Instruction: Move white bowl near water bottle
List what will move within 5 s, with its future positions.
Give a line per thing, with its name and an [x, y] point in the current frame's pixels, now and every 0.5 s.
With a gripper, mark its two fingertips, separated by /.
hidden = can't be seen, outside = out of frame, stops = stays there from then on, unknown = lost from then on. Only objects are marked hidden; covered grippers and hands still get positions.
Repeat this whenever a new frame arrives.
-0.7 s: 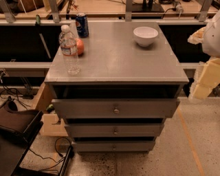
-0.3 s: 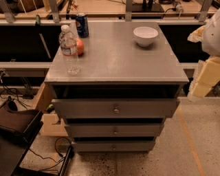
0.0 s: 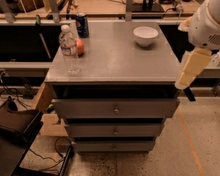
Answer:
robot gripper: [180, 87]/[179, 28] [171, 64]/[173, 8] [167, 57]/[170, 2] [162, 53]/[164, 3] [156, 51]/[158, 7] [152, 50]/[153, 12] [150, 53]/[152, 17] [148, 56]/[151, 22] [146, 58]/[149, 25] [145, 59]/[147, 27] [145, 54]/[146, 33]

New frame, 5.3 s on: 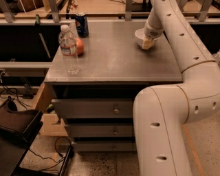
white bowl: [147, 38] [147, 38] [147, 29] [146, 15] [141, 19] [133, 33] [124, 46] [113, 51] [106, 56] [104, 58] [104, 58]
robot gripper: [144, 48]/[146, 40] [144, 48]/[145, 40] [144, 40]/[145, 30] [145, 28]/[146, 17] [141, 33]/[142, 21] [135, 47]/[135, 34] [128, 62]/[128, 48] [119, 66]/[117, 54] [113, 70]/[110, 59] [111, 72]/[108, 61] [111, 73]/[106, 62]

